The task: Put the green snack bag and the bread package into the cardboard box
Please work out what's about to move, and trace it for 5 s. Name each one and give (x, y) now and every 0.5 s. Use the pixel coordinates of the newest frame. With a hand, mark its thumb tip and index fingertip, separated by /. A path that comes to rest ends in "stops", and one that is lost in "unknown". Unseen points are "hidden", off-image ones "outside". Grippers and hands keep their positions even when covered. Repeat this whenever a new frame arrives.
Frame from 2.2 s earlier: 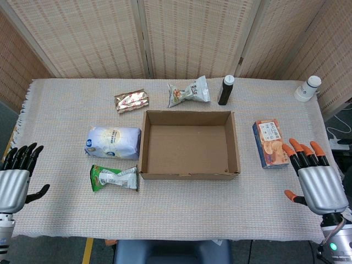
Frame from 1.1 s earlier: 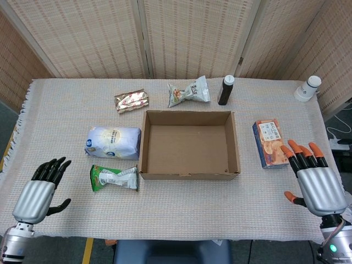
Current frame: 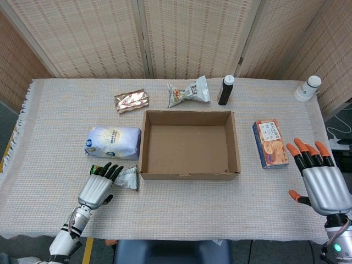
green snack bag: (114, 178) (114, 178) (113, 178) (114, 177) (107, 178) (109, 176) (132, 167) (165, 154) (178, 149) (182, 153) (182, 155)
left robot hand: (112, 196)/(123, 167) (115, 190)/(125, 163) (114, 188)/(123, 165) (114, 184)/(119, 167) (103, 184)/(108, 167) (103, 184)/(110, 163) (126, 177)/(134, 155) (159, 162)/(168, 142) (174, 154)/(184, 130) (166, 148)/(177, 118) (140, 149)/(152, 118)
right robot hand: (290, 191)/(288, 145) (291, 191)/(290, 144) (292, 190)/(291, 143) (292, 190)/(291, 143) (292, 190)/(292, 143) (292, 191)/(291, 143) (292, 190)/(292, 143) (295, 189)/(296, 141) (296, 189)/(297, 141) (295, 190)/(296, 142) (293, 191)/(292, 144)

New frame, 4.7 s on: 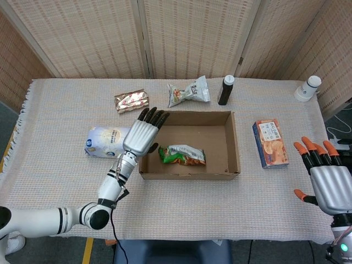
pale blue bread package: (113, 142) (113, 142) (113, 142) (113, 142) (113, 142) (110, 140) (109, 120) (144, 116) (193, 135) (198, 131) (194, 132)
left robot hand: (157, 144)/(169, 113) (129, 152)/(141, 122) (117, 156)/(129, 126) (110, 153)/(120, 125) (108, 153)/(117, 126) (103, 150)/(111, 125) (100, 132)/(110, 105) (133, 129)/(145, 101) (181, 146)/(194, 120) (188, 141)/(201, 115) (169, 137)/(183, 106)

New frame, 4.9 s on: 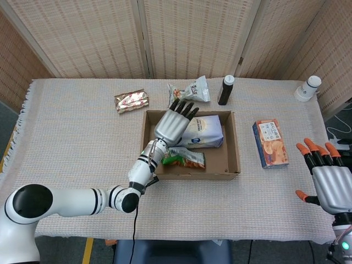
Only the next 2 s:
left robot hand: (182, 138)/(198, 108) (115, 133)/(124, 97) (61, 143)/(64, 105) (38, 170)/(39, 133) (36, 178)/(37, 141)
right robot hand: (296, 191)/(297, 145) (292, 193)/(290, 147) (288, 196)/(285, 149) (286, 197)/(282, 151) (284, 198)/(280, 153)

